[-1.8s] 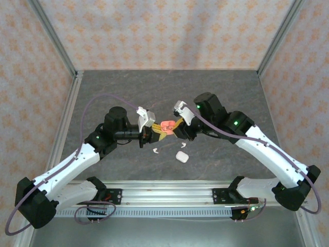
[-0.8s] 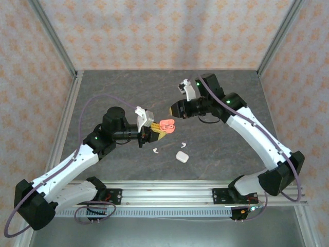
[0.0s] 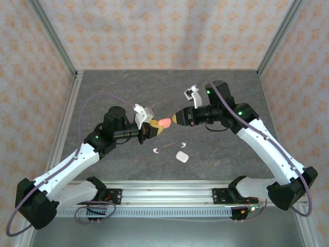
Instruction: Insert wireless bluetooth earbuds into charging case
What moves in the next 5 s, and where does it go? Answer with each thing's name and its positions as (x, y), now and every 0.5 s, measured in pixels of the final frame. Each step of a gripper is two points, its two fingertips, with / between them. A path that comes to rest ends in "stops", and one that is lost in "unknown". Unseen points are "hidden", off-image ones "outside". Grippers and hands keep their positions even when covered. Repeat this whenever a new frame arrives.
pink charging case: (164, 123) (148, 121) (148, 123) (148, 123) (148, 123) (148, 123) hidden hidden hidden hidden hidden
white charging case: (182, 157) (182, 157) (182, 157) (182, 157) (182, 157) (178, 146) (172, 132) (172, 129) (172, 129) (172, 129) (171, 126)
robot's left gripper: (162, 125)/(162, 127) (147, 122)/(149, 123) (147, 121)/(151, 121) (140, 116)/(147, 117) (138, 118)/(145, 119) (137, 116)/(144, 117) (155, 122)/(162, 127) (165, 127)/(172, 132) (168, 127)/(172, 131) (171, 128)/(172, 129) (169, 126)/(170, 127)
robot's right gripper: (173, 121)/(176, 118) (181, 148)/(190, 144) (181, 161)/(191, 154) (177, 160)/(185, 151) (178, 163)/(184, 156) (179, 155)/(182, 149) (172, 136)/(175, 129) (170, 134)/(173, 127) (171, 134)/(173, 127) (172, 134)/(174, 126) (169, 134)/(173, 121)

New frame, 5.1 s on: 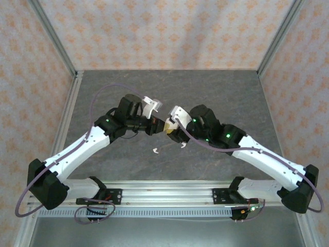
white charging case: (171, 125) (169, 124) (166, 123) (164, 121) (163, 120) (164, 121) (163, 124) (161, 127) (160, 128) (156, 126) (139, 123)
robot's left gripper: (167, 125)/(168, 125) (159, 121)/(159, 121) (160, 123)/(160, 123) (160, 123)/(160, 123) (159, 122)/(160, 122) (159, 121)/(163, 123) (163, 123)/(163, 123) (158, 130)/(158, 130) (158, 130)/(158, 130) (156, 130)/(157, 131) (143, 129)/(143, 129)
robot's right gripper: (168, 133)/(173, 119) (173, 133)/(181, 115) (166, 133)/(171, 114) (164, 130)/(167, 115) (163, 127)/(164, 119) (163, 128)/(165, 119) (164, 128)/(166, 120) (168, 126)/(175, 109) (162, 132)/(167, 117) (164, 119)/(170, 107) (174, 118)/(185, 113)

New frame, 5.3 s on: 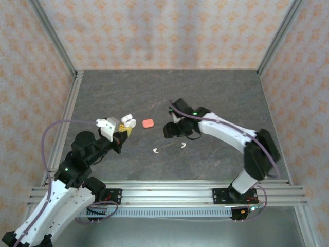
white charging case: (129, 121) (120, 123) (119, 124) (119, 124) (120, 124) (128, 125) (140, 118) (152, 109) (156, 106) stops
white earbud: (155, 151) (155, 151) (155, 151) (156, 151) (155, 152) (160, 147) hidden (157, 105) hidden hidden hidden
robot's left gripper: (128, 127)/(129, 127) (120, 129)/(120, 129) (120, 129)/(120, 129) (120, 129)/(120, 130) (120, 129)/(121, 130) (129, 131)/(129, 131) (141, 123)/(141, 124) (155, 114)/(155, 114) (155, 109)/(156, 110) stops
robot's right gripper: (166, 137)/(176, 133) (150, 149)/(157, 143) (153, 154)/(159, 147) (152, 154)/(158, 149) (153, 154)/(157, 150) (158, 143)/(162, 142) (158, 119)/(162, 118) (160, 102)/(164, 101) (153, 105)/(156, 105) stops

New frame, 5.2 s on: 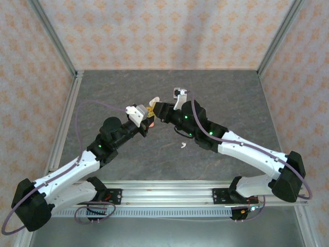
robot's right gripper: (152, 106)/(156, 105) (152, 105)/(155, 104) (151, 106)/(155, 105) (151, 108)/(155, 107) (148, 109)/(156, 107) (150, 105)/(160, 103) (156, 108)/(159, 107) (157, 110)/(159, 109) (156, 111)/(158, 111) (156, 111)/(158, 110) (160, 111)/(162, 110)

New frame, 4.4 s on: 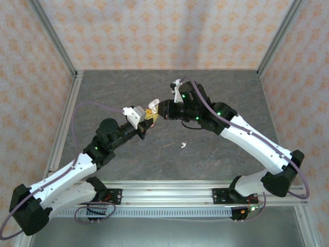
white charging case: (155, 107) (156, 108) (158, 113) (155, 120) (152, 124) (153, 125) (154, 126) (153, 126) (153, 126) (158, 130) (163, 131)
white earbud: (155, 109) (156, 110) (158, 115) (154, 122) (152, 127) (152, 127) (153, 128) (153, 128) (153, 129) (157, 133) (161, 134)
white earbud: (184, 145) (184, 145) (184, 145) (184, 145) (184, 145) (184, 145) (183, 145) (181, 146) (180, 143) hidden (173, 128)
robot's left gripper: (156, 113)/(156, 113) (156, 114)/(157, 114) (158, 119)/(158, 119) (154, 127)/(154, 127) (151, 130)/(152, 131) (152, 130)/(153, 131) (153, 131)/(153, 131) (152, 131)/(152, 132) (152, 131)/(152, 132) (155, 136)/(156, 136) (160, 137)/(161, 138)
robot's right gripper: (156, 111)/(158, 110) (158, 111)/(159, 111) (159, 113)/(161, 112) (177, 113)/(180, 113) (179, 140)/(186, 142) (178, 143)/(185, 144) (179, 144)/(185, 144) (180, 144)/(183, 145) (179, 140)/(181, 139) (180, 123)/(181, 123) (173, 123)/(173, 122)

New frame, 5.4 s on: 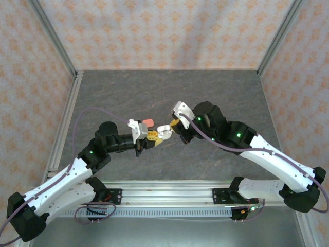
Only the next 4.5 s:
white charging case: (164, 132) (164, 132) (164, 133) (165, 134) (165, 133) (165, 132) (165, 128) (166, 126) (170, 124) (182, 119)
white earbud: (162, 135) (162, 135) (162, 135) (162, 136) (162, 135) (162, 135) (163, 130) (164, 129) (168, 126) (179, 121)
white earbud: (170, 129) (169, 130) (167, 133) (167, 135) (168, 134) (168, 133) (168, 128) (169, 127) (173, 125) (185, 120)
robot's left gripper: (161, 138)/(161, 138) (161, 137)/(162, 138) (162, 138)/(162, 139) (162, 138)/(162, 139) (162, 138)/(162, 139) (162, 138)/(162, 138) (162, 133)/(162, 133) (163, 132)/(164, 132) (166, 130)/(166, 130) (179, 123)/(179, 124)
robot's right gripper: (171, 126)/(171, 125) (169, 128)/(169, 128) (166, 132)/(167, 131) (165, 136)/(166, 130) (166, 139)/(168, 130) (169, 137)/(172, 129) (171, 131)/(172, 127) (170, 129)/(170, 127) (179, 121)/(181, 118) (186, 107)/(187, 107)

